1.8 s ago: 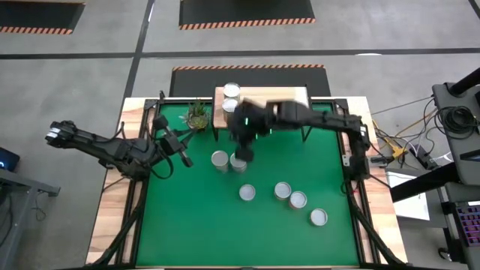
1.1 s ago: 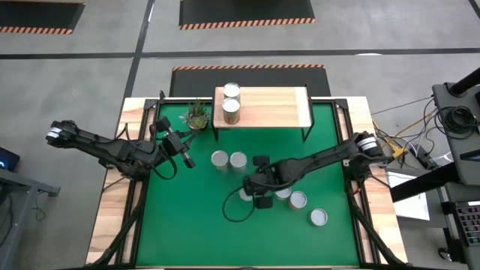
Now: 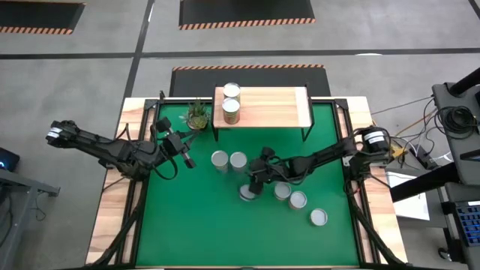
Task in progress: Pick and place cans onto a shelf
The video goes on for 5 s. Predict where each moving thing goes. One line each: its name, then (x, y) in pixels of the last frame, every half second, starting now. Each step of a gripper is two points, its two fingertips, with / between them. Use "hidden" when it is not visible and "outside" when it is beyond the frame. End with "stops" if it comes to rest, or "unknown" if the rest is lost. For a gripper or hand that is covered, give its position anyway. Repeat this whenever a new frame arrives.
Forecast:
tall tin can: (239, 163) (237, 163) (237, 162) (239, 158) (259, 125) (263, 113) (263, 111) stops
robot's right gripper: (245, 172)/(249, 162) (238, 170)/(244, 156) (233, 170)/(239, 157) (234, 169)/(239, 156) (259, 124)/(271, 116) (258, 113)/(271, 106) (256, 115)/(270, 108) (256, 112)/(271, 106) (260, 107)/(273, 99) (259, 103)/(259, 102) (266, 94)/(266, 94)

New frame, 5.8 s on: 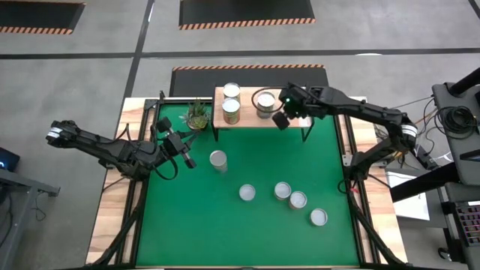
tall tin can: (265, 105) (258, 102) (253, 100) stops
robot's left gripper: (200, 130)/(200, 130) (200, 130)/(200, 130) (200, 130)/(200, 130) (200, 130)/(200, 130) (200, 130)/(200, 130) (200, 135)/(200, 135) (204, 165)/(204, 165) (207, 163)/(207, 163) (209, 157)/(209, 157) (215, 160)/(215, 160) (215, 161)/(215, 161)
robot's right gripper: (286, 107)/(286, 107) (267, 103)/(267, 103) (256, 110)/(256, 110) (252, 104)/(252, 104) (252, 104)/(252, 104) (246, 138)/(246, 138) (252, 169)/(252, 169) (251, 170)/(251, 168) (244, 174)/(247, 162) (235, 168)/(240, 154) (223, 167)/(229, 154)

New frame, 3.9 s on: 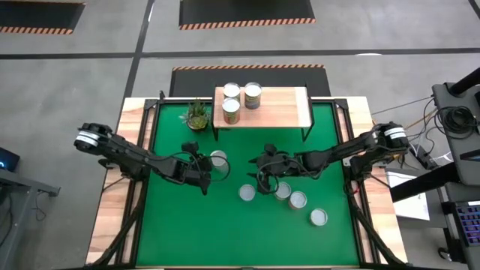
tall can with blue label: (219, 161) (222, 162) (225, 162) (224, 159) (235, 154) (253, 118) (253, 112) stops
robot's left gripper: (208, 157)/(208, 157) (214, 159)/(214, 159) (216, 161)/(216, 161) (216, 162)/(216, 162) (212, 157)/(212, 157) (208, 144)/(208, 144) stops
robot's right gripper: (246, 173)/(248, 162) (236, 168)/(240, 155) (225, 168)/(230, 154) (223, 166)/(228, 155) (234, 160)/(240, 148) (249, 123)/(259, 115) (250, 117)/(261, 110) (249, 119)/(262, 110) (260, 125)/(271, 114) (264, 119)/(266, 117) (260, 121)/(260, 121)

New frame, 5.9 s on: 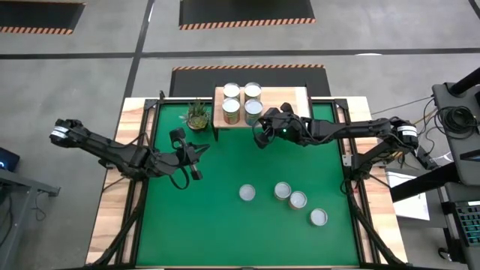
short tin can: (282, 191) (282, 191) (282, 191) (282, 191) (282, 191) (282, 191) (282, 191) (282, 191) (282, 191) (281, 192) (279, 180)
robot's right gripper: (258, 118)/(258, 118) (266, 112)/(266, 111) (263, 111)/(263, 111) (262, 112)/(262, 111) (260, 110)/(260, 110) (271, 168)/(271, 168) (292, 188)/(292, 188) (288, 196)/(290, 187) (285, 202)/(288, 185) (282, 201)/(284, 186) (277, 191)/(280, 178)

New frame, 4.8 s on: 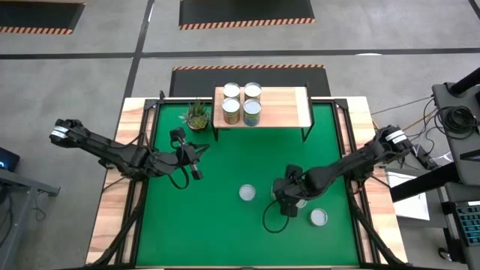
short tin can: (279, 192) (278, 163) (277, 133) (281, 123) (285, 107) (278, 106) stops
robot's right gripper: (280, 199)/(282, 186) (270, 173)/(273, 159) (278, 139)/(281, 125) (281, 127)/(285, 115) (286, 112)/(290, 99) (274, 111)/(284, 105) (272, 111)/(285, 102) (281, 110)/(290, 103) (280, 98)/(280, 97) (279, 98)/(279, 98) (286, 101)/(286, 101)

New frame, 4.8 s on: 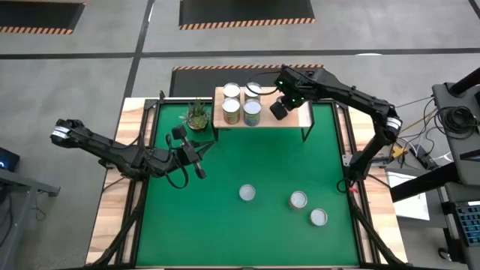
robot's right gripper: (285, 103)/(286, 103) (279, 100)/(279, 100) (279, 94)/(279, 94) (290, 102)/(290, 102) (285, 104)/(285, 103) (277, 97)/(277, 97) (291, 92)/(291, 92) (292, 107)/(292, 107) (298, 101)/(298, 101) (276, 109)/(276, 109) (276, 116)/(276, 116)

